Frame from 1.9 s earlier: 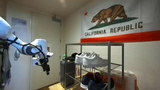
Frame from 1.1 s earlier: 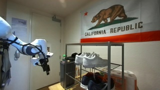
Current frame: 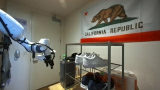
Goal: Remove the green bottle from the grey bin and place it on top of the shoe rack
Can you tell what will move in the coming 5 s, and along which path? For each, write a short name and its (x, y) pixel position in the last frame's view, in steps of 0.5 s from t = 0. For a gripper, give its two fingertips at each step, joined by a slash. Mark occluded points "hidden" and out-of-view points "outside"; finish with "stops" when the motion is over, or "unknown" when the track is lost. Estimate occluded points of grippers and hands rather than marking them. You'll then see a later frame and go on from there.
gripper: (52, 68)/(48, 66) (55, 63)/(50, 62) (59, 58)/(55, 58) (63, 56)/(59, 56) (65, 53)/(61, 54) (65, 53)/(62, 55) (66, 54)/(63, 56) (67, 55)/(64, 57) (67, 55)/(65, 56) stops

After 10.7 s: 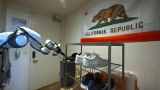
green-capped bottle: (65, 59) (65, 59) (64, 59) (62, 58) (62, 57) (62, 54) (61, 51) (60, 47) (64, 43) (68, 39) (71, 36)
gripper: (67, 57)/(66, 56) (67, 57)/(66, 56) (66, 57)/(65, 56) (65, 56)/(63, 55) (64, 53)/(63, 53) (64, 50)/(63, 50) (63, 47)/(62, 47) (62, 43)/(61, 43) (62, 36)/(61, 37) (66, 31)/(65, 32) (73, 30)/(72, 31)

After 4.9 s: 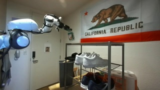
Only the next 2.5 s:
green-capped bottle: (71, 35) (73, 36) (75, 36) (76, 36) stops
gripper: (72, 30)/(71, 31) (76, 31)/(76, 32) (76, 31)/(76, 33) (76, 31)/(76, 33) (74, 32)/(74, 33) (71, 33)/(71, 35)

